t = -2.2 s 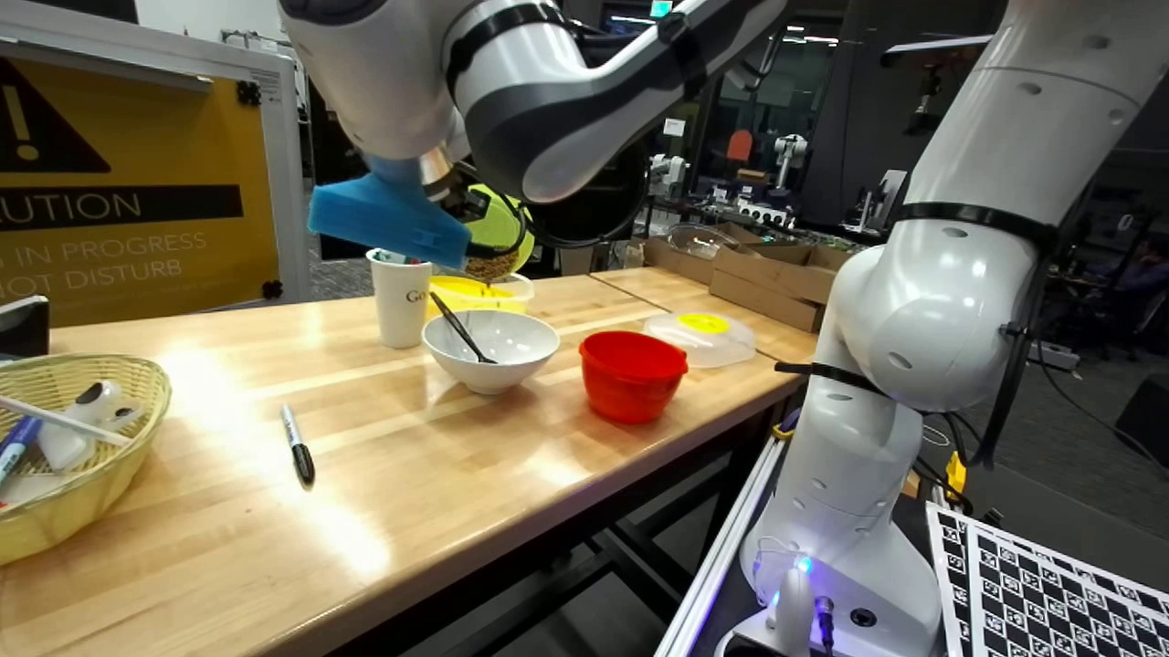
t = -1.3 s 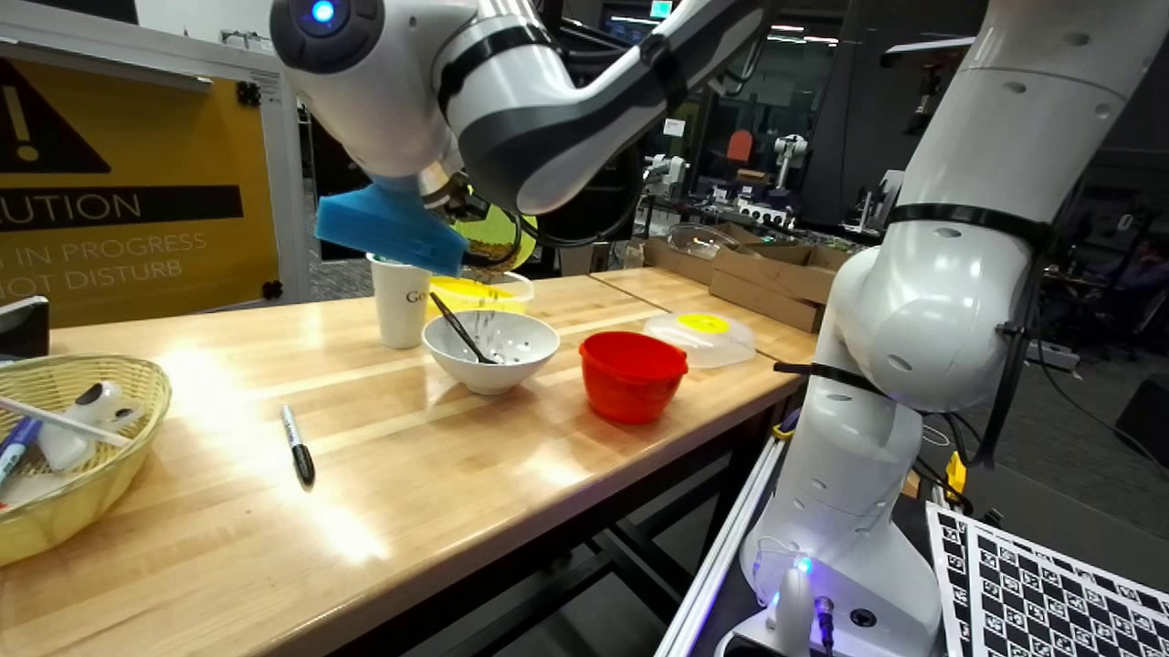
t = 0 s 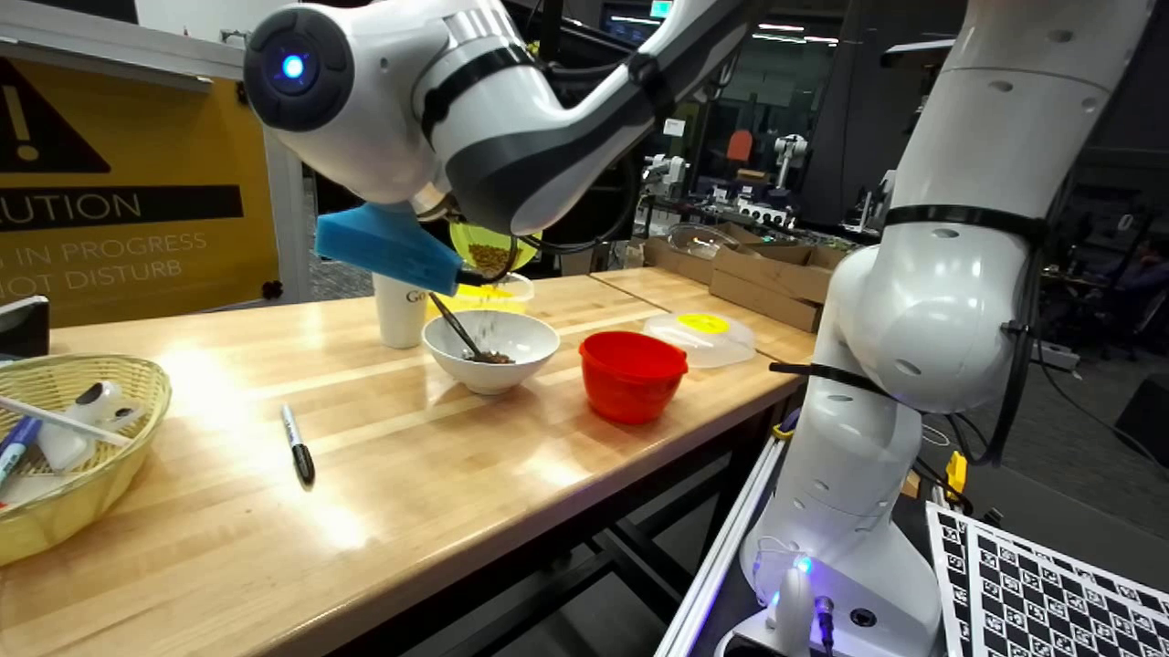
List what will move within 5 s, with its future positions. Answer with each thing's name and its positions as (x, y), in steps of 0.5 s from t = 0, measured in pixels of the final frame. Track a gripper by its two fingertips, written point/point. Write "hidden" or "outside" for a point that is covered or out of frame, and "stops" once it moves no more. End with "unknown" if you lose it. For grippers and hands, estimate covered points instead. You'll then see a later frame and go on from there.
lime green plastic bowl: (491, 234) (495, 229) hidden hidden hidden hidden hidden (500, 256) (517, 261) (538, 265) (564, 263)
brown granules: (490, 307) (490, 345) (490, 355) stops
gripper: (454, 215)/(452, 214) (458, 213)/(456, 212) (459, 212)/(456, 211) (464, 210)/(461, 209) (460, 199)/(458, 198) (451, 192)/(448, 191) (439, 237)/(437, 237) (448, 246)/(446, 246) (463, 271)/(460, 272) (498, 271)/(495, 272) (530, 269)/(528, 270)

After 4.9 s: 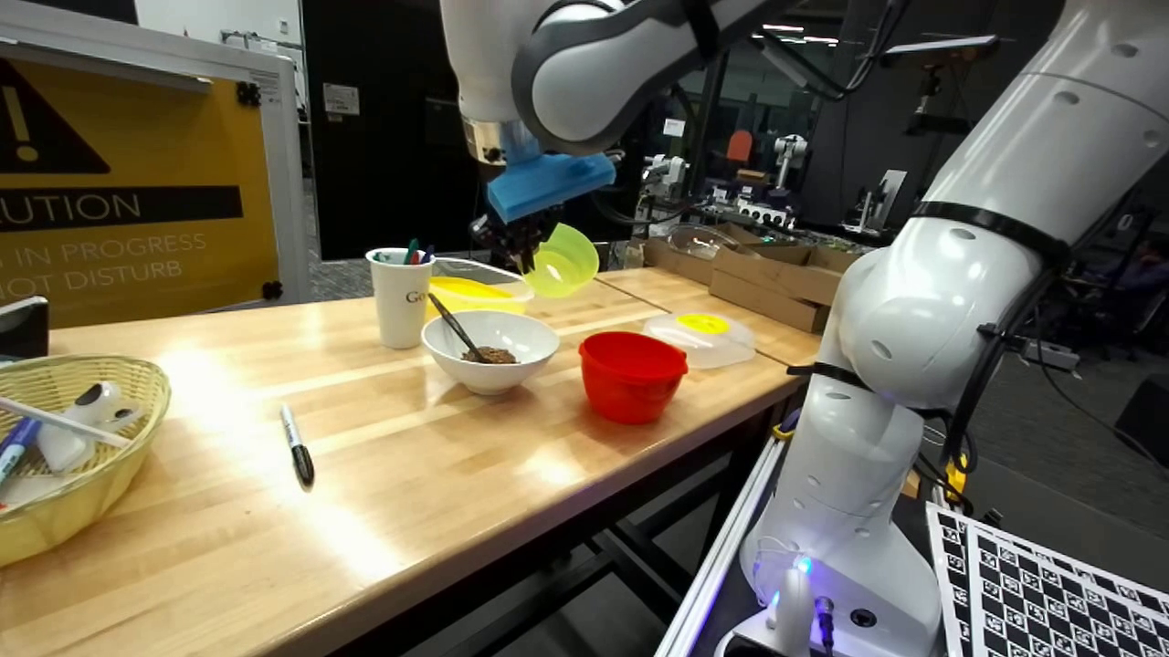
lime green plastic bowl: (559, 261) (575, 272) (587, 282) (596, 293) (586, 313) (579, 330) stops
gripper: (526, 268)/(523, 269) (559, 269)/(558, 270) (574, 281)/(572, 282) (569, 300)/(567, 301) (563, 311)/(561, 312) (566, 309)/(550, 318) (575, 293)/(537, 314) (582, 269)/(537, 292) (597, 256)/(552, 277) (609, 257)/(568, 275) (610, 258)/(569, 277)

